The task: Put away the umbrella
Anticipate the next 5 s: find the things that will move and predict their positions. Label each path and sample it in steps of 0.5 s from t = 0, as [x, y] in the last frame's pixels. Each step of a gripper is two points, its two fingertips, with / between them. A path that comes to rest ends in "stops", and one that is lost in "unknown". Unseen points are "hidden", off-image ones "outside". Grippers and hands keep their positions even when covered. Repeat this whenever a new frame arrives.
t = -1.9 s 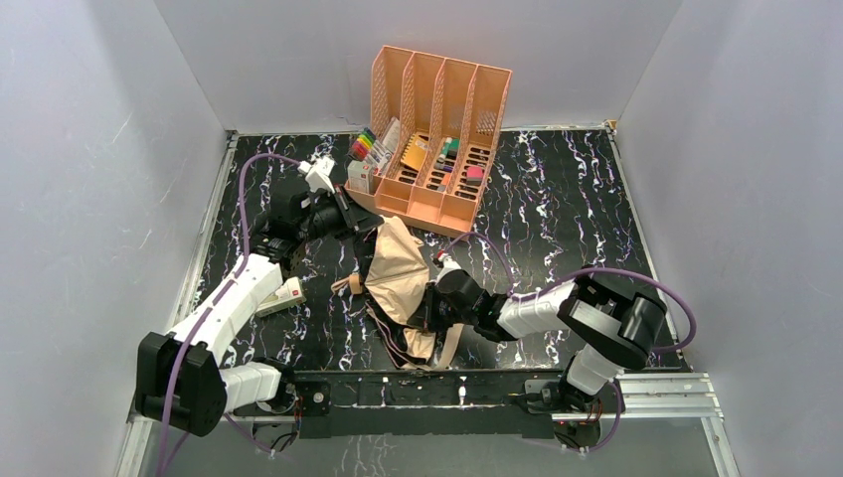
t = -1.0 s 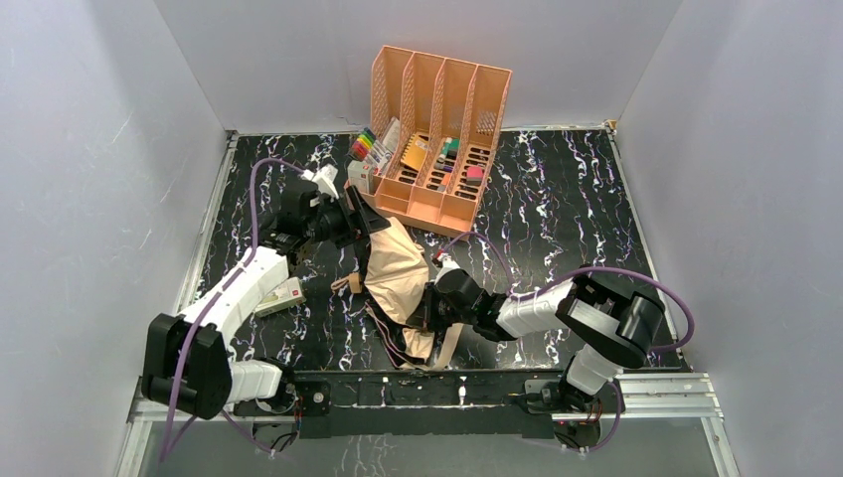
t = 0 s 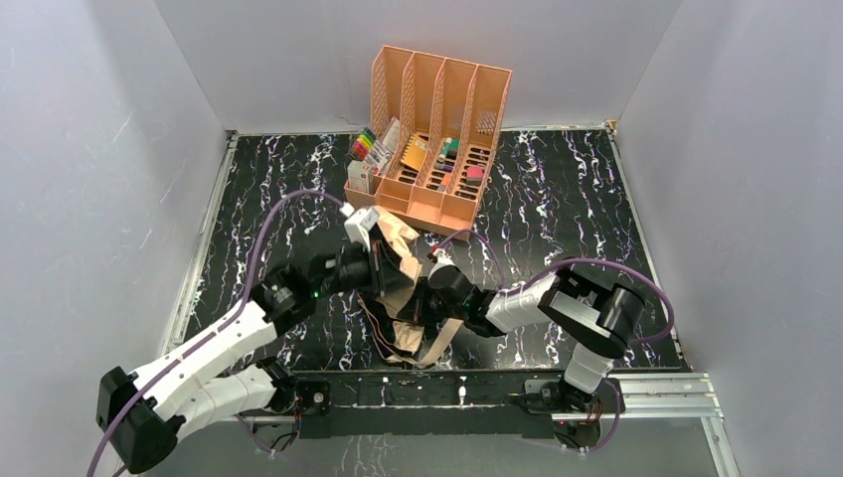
beige and black folding umbrella: [399, 285] [399, 284] [401, 289] [402, 290] [401, 291] [400, 293] [399, 294] [399, 295] stops
robot's left gripper: [412, 280]/[414, 280] [408, 329]/[415, 331] [408, 340]/[410, 340] [418, 328]/[419, 328] [405, 349]/[407, 349] [406, 348]/[416, 349] [408, 350]/[410, 350] [395, 342]/[408, 344] [367, 271]/[401, 268] [361, 246]/[387, 236] [382, 241]/[398, 236]
robot's right gripper: [400, 315]/[400, 315] [406, 318]/[406, 318] [415, 325]/[415, 325] [402, 330]/[402, 330] [410, 328]/[410, 328] [431, 303]/[431, 303] [399, 322]/[399, 322] stops

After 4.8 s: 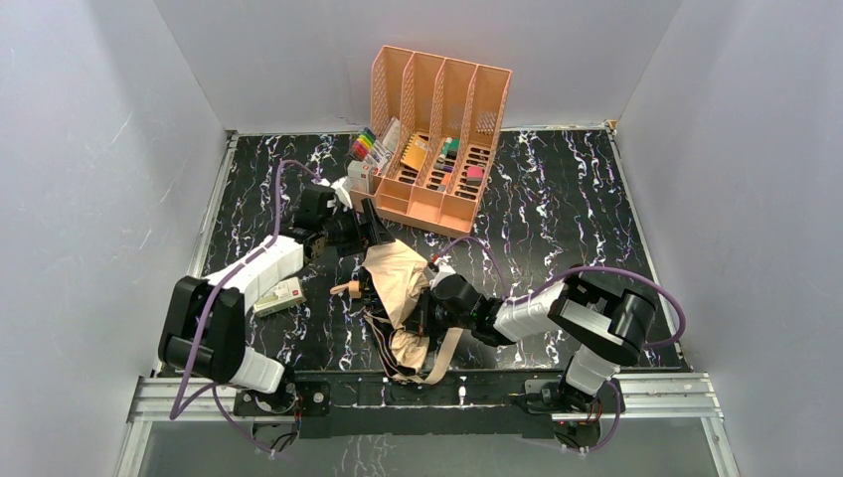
robot's left gripper: [369, 246]/[393, 238] [387, 231]/[398, 227] [394, 229]/[395, 229] [392, 194]/[393, 194] [396, 238]/[396, 238] [400, 314]/[402, 314] [392, 307]/[408, 308] [382, 231]/[416, 236] [400, 226]/[431, 241] [399, 236]/[414, 245] [392, 224]/[394, 225]

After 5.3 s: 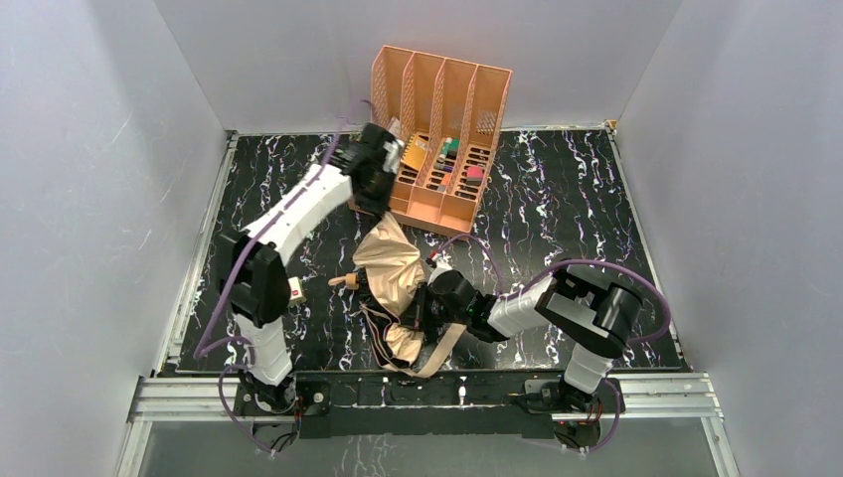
beige and black folding umbrella: [394, 287] [380, 279] [384, 291] [394, 310] [397, 315] [398, 315] [400, 313] [404, 305] stops
robot's left gripper: [382, 214]/[384, 214] [367, 190]/[368, 189] [369, 213]/[370, 212] [394, 265]/[395, 265] [400, 325]/[400, 325] [406, 336]/[408, 336] [411, 334]/[412, 334] [409, 331]/[411, 331] [398, 313]/[410, 315] [362, 257]/[395, 263] [387, 268]/[406, 287]
robot's right gripper: [398, 322]/[398, 322] [396, 321]/[396, 321] [395, 322]/[395, 322] [394, 323]/[394, 323] [401, 325]/[401, 325] [417, 314]/[417, 314] [399, 318]/[399, 318] [405, 318]/[405, 318] [410, 308]/[410, 308] [414, 313]/[414, 313] [416, 316]/[416, 316]

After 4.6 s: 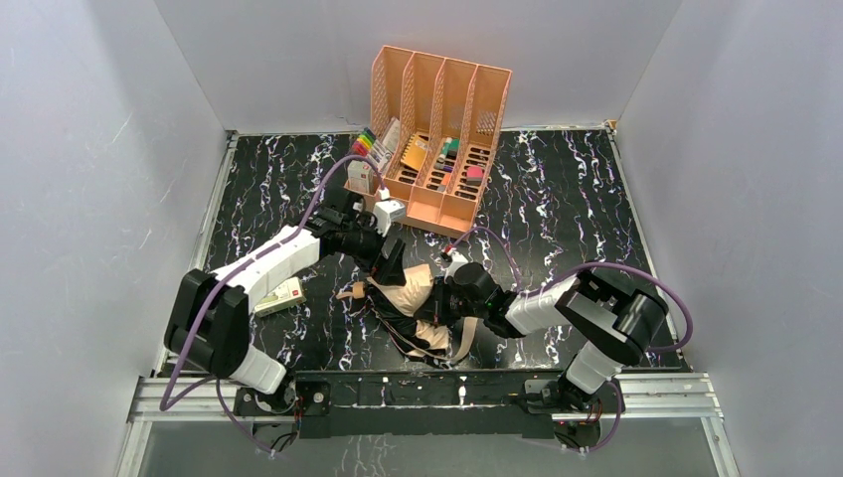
beige and black folding umbrella: [407, 307] [407, 307] [408, 308] [409, 308] [411, 310] [417, 312] [430, 317] [434, 310] [436, 301] [439, 293] [439, 293]
robot's left gripper: [385, 263]/[406, 282] [390, 287]/[406, 303] [389, 291]/[405, 308] [369, 268]/[392, 288] [379, 292]/[399, 306] [391, 303]/[401, 311] [401, 304]/[407, 311] [411, 279]/[415, 289] [416, 258]/[418, 269] stops
robot's right gripper: [416, 316]/[416, 316] [417, 318]/[417, 318] [417, 319]/[417, 319] [417, 319]/[417, 319] [417, 319]/[417, 319] [419, 322]/[419, 322] [443, 310]/[448, 310] [472, 269]/[485, 270] [466, 252]/[487, 244] [450, 238]/[464, 227] [439, 263]/[448, 251]

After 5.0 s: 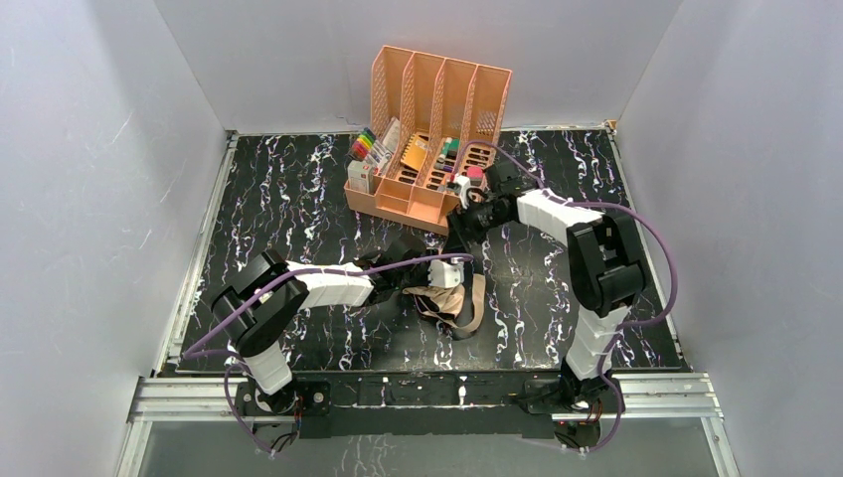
beige and black folding umbrella: [439, 293] [436, 293] [434, 293] [431, 298] [424, 320] [424, 327] [425, 326] [430, 317] [432, 307] [426, 290] [424, 285]
robot's left gripper: [419, 256]/[420, 266] [419, 256]/[420, 267] [410, 236]/[420, 261] [369, 220]/[392, 243] [379, 226]/[400, 254] [399, 261]/[408, 288] [413, 279]/[417, 311] [413, 295]/[414, 306] [412, 291]/[414, 302] [402, 274]/[404, 283] [399, 268]/[402, 277]
robot's right gripper: [441, 256]/[451, 244] [443, 262]/[446, 258] [444, 260]/[444, 260] [441, 272]/[441, 272] [432, 295]/[432, 295] [435, 292]/[435, 292] [434, 294]/[434, 294] [434, 294]/[434, 294] [446, 293]/[459, 280] [442, 330]/[458, 314] [442, 328]/[455, 309]

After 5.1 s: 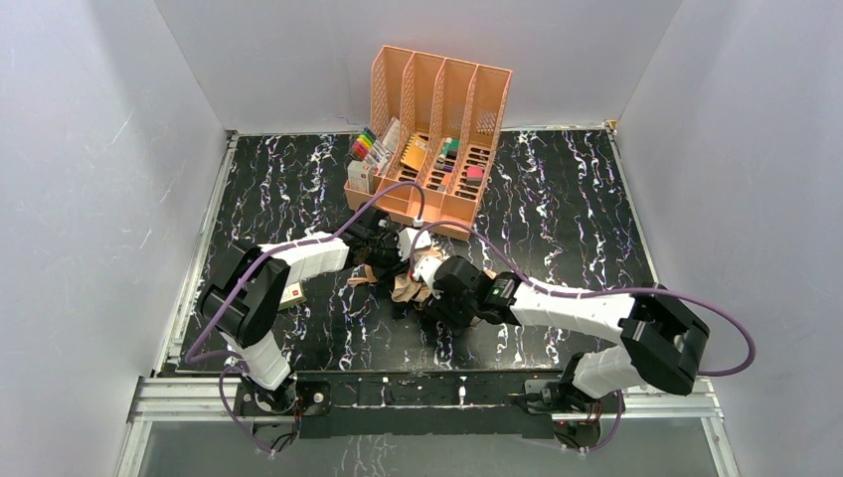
beige and black folding umbrella: [424, 285] [421, 281] [416, 282] [412, 283] [410, 279] [407, 270] stops
robot's left gripper: [399, 267]/[401, 277] [395, 265]/[398, 274] [387, 261]/[391, 270] [386, 267]/[390, 275] [387, 266]/[392, 275] [381, 248]/[386, 257] [380, 246]/[384, 254] [383, 247]/[387, 256] [387, 243]/[391, 252] stops
robot's right gripper: [444, 322]/[455, 304] [447, 319]/[450, 314] [436, 326]/[436, 326] [405, 343]/[405, 343] [430, 346]/[430, 346] [436, 365]/[438, 363] [455, 368]/[455, 368] [439, 381]/[439, 381] [431, 397]/[442, 376] [454, 334]/[457, 332] [450, 356]/[450, 356]

